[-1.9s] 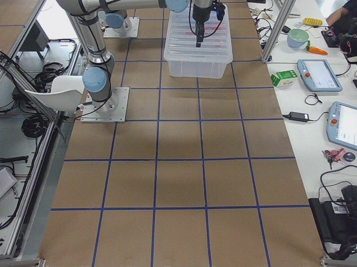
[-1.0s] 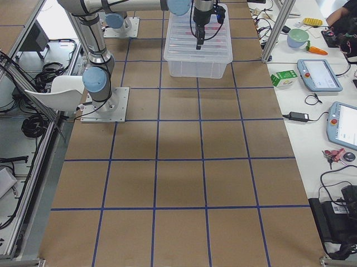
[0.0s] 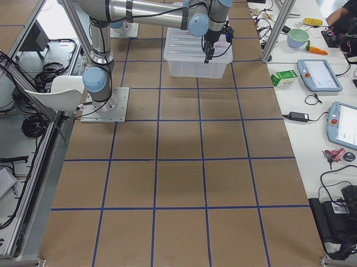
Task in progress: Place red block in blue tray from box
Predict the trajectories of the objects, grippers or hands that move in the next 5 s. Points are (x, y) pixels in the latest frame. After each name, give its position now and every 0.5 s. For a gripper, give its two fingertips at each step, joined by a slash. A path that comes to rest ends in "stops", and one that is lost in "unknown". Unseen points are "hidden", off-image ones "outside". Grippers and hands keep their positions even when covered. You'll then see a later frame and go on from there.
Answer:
clear plastic box lid: (199, 32) (199, 32) (199, 32) (199, 32) (199, 33) (199, 35) (199, 38) (199, 40) (199, 44) (199, 48) (199, 49)
robot gripper: (206, 58)/(207, 54) (207, 60)/(207, 56) (207, 63)/(208, 58) (208, 65)/(208, 61) (209, 67)/(209, 62) (210, 70)/(210, 66) (211, 73)/(211, 69) (212, 76)/(212, 72) (212, 80)/(212, 76) (213, 85)/(212, 80) (213, 87)/(212, 82)

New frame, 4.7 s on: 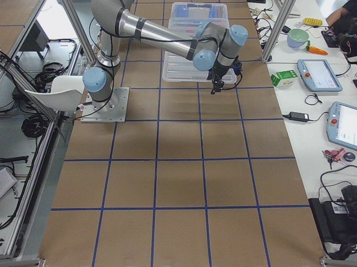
robot gripper: (213, 86)/(213, 81) (213, 87)/(212, 82) (213, 88)/(212, 83) (213, 87)/(212, 82) (212, 82)/(211, 77) (209, 72)/(209, 68) (206, 62)/(206, 58) (204, 58)/(205, 54) stops

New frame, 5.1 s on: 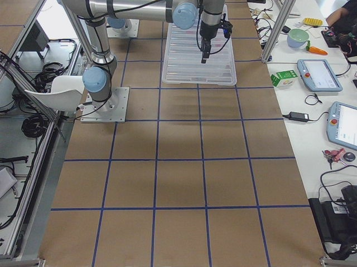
robot gripper: (204, 57)/(205, 53) (203, 59)/(204, 55) (202, 60)/(202, 56) (202, 61)/(203, 57) (203, 62)/(204, 58) (203, 62)/(204, 58) (204, 63)/(205, 59) (206, 65)/(207, 61) (207, 75)/(207, 71) (207, 87)/(207, 83) (205, 90)/(205, 85)

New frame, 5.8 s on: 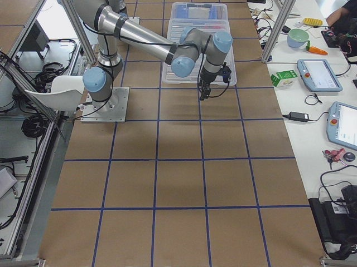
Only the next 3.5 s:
clear plastic box lid: (199, 51) (199, 46) (199, 41) (199, 37) (198, 34) stops
robot gripper: (202, 92)/(202, 87) (202, 86)/(202, 81) (202, 81)/(202, 76) (202, 76)/(202, 72) (201, 72)/(201, 67) (202, 67)/(202, 63) (205, 62)/(205, 58) (209, 56)/(209, 52)

